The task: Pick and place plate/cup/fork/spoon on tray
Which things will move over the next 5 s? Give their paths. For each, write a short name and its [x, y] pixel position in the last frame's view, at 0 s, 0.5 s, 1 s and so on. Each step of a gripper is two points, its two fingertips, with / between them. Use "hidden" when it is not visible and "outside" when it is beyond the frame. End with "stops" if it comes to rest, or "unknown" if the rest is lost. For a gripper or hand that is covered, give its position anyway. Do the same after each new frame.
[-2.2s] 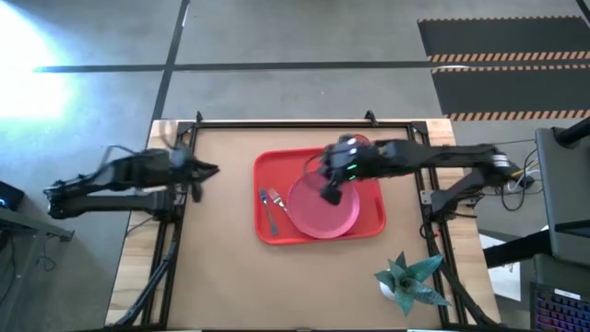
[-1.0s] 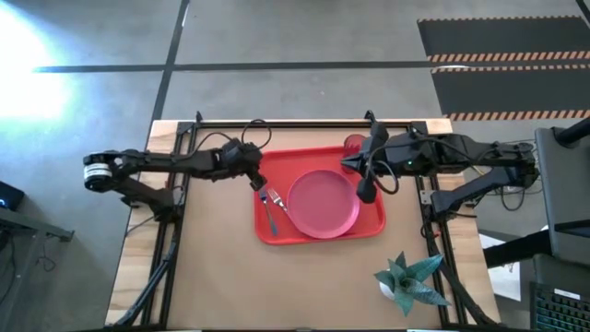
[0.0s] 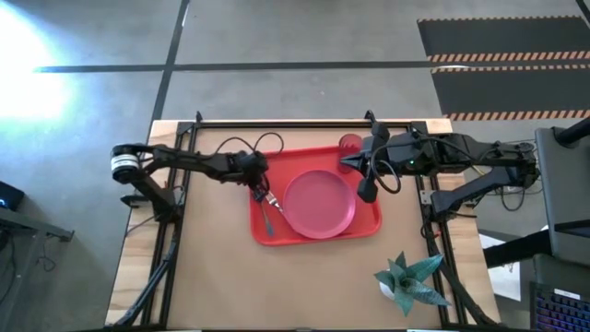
red tray: [314, 195] [297, 196] [297, 196] [297, 196] [297, 196] [298, 201] [300, 208] stops
pink plate: [319, 204] [301, 206] [301, 206] [301, 206] [301, 206] [302, 211] [303, 219] [304, 219] [305, 219] [309, 219] [312, 219]
translucent red cup: [349, 153] [329, 153] [329, 153] [329, 153] [329, 153] [333, 160] [339, 170] stops
pink-handled fork: [281, 211] [264, 214] [264, 214] [264, 214] [264, 214] [264, 217] [265, 222] stops
blue-handled spoon: [265, 212] [246, 215] [246, 215] [246, 215] [246, 215] [247, 217] stops
robot's left gripper: [262, 179]/[262, 179] [246, 180]/[246, 180] [238, 145]/[238, 145] [217, 138]/[217, 138] [222, 140]/[222, 140] stops
robot's right gripper: [341, 162]/[342, 161] [346, 169]/[346, 169] [360, 206]/[361, 206] [348, 233]/[349, 233] [354, 227]/[354, 227] [350, 238]/[350, 237] [353, 246]/[353, 246] [333, 232]/[333, 231] [331, 236]/[331, 236] [343, 236]/[343, 236] [335, 232]/[335, 232]

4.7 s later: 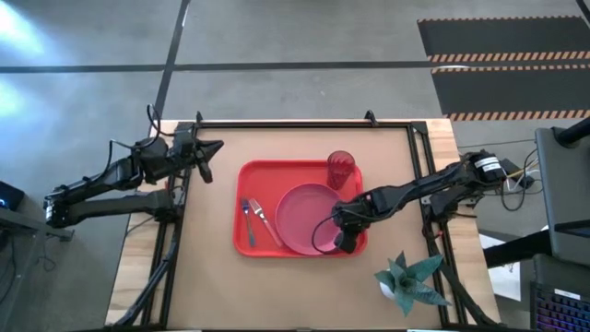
robot's left gripper: [225, 143]/[225, 143] [225, 144]/[225, 144] [245, 178]/[245, 178] [255, 211]/[255, 211] [255, 217]/[255, 217] [258, 209]/[258, 209] [257, 201]/[257, 201] [257, 200]/[257, 200] [247, 200]/[247, 200] [253, 195]/[253, 195] [251, 192]/[251, 192]
robot's right gripper: [342, 234]/[342, 234] [331, 232]/[331, 232] [317, 199]/[317, 198] [332, 181]/[332, 181] [334, 184]/[334, 184] stops

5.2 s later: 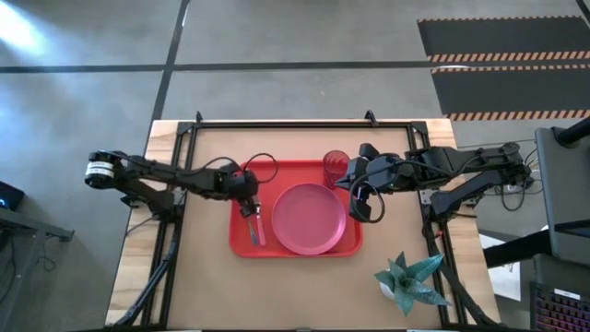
robot's left gripper: [253, 190]/[253, 190] [252, 188]/[252, 188] [257, 189]/[257, 189] [261, 175]/[261, 175] [252, 185]/[252, 185] [251, 190]/[251, 190] [260, 193]/[260, 193] [259, 193]/[259, 193] [252, 196]/[252, 196] [250, 222]/[250, 222] [254, 226]/[254, 226]

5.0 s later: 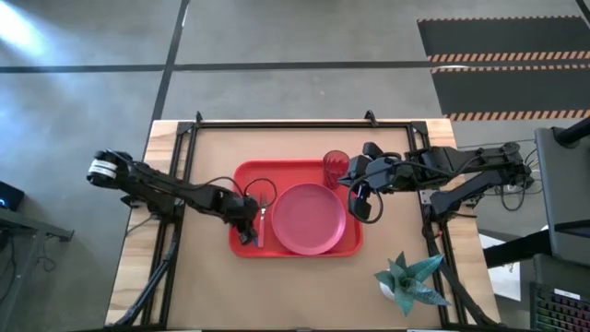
robot's left gripper: [254, 226]/[254, 226] [252, 231]/[252, 231] [255, 223]/[255, 223] [243, 207]/[243, 207] [242, 206]/[243, 206] [251, 206]/[251, 206] [241, 204]/[241, 204] [241, 207]/[241, 207] [249, 209]/[249, 209] [255, 204]/[255, 204] [239, 159]/[239, 159]

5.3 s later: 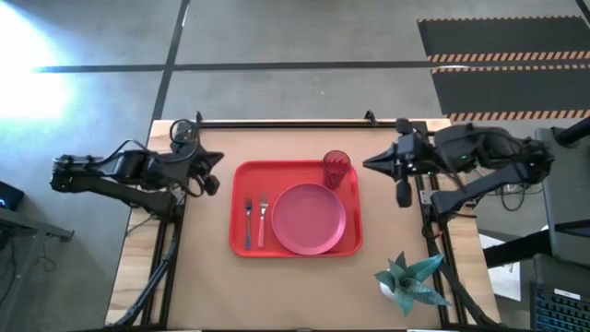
robot's left gripper: [224, 155]/[224, 155] [221, 158]/[221, 158] [200, 153]/[200, 153] [188, 178]/[188, 178] [191, 199]/[191, 199] [194, 207]/[194, 207] [205, 216]/[205, 216] [212, 221]/[212, 221] stops
robot's right gripper: [361, 166]/[361, 165] [370, 168]/[370, 167] [388, 176]/[388, 176] [400, 186]/[400, 185] [393, 197]/[393, 197] [395, 201]/[394, 201] [392, 203]/[392, 202] [389, 209]/[388, 208] [394, 213]/[393, 213] [417, 206]/[416, 205] [382, 218]/[382, 217]

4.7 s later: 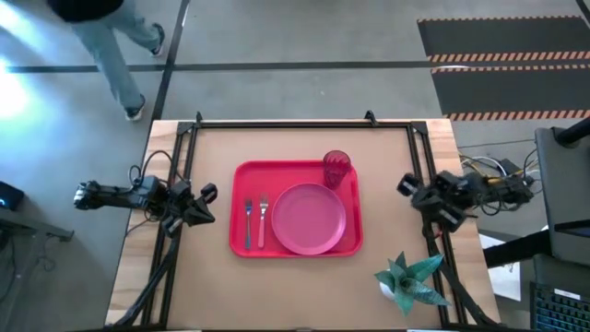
robot's right gripper: [408, 207]/[407, 207] [380, 221]/[380, 221] [387, 210]/[387, 209] [378, 216]/[378, 216] [376, 215]/[375, 215] [372, 208]/[372, 208] stops

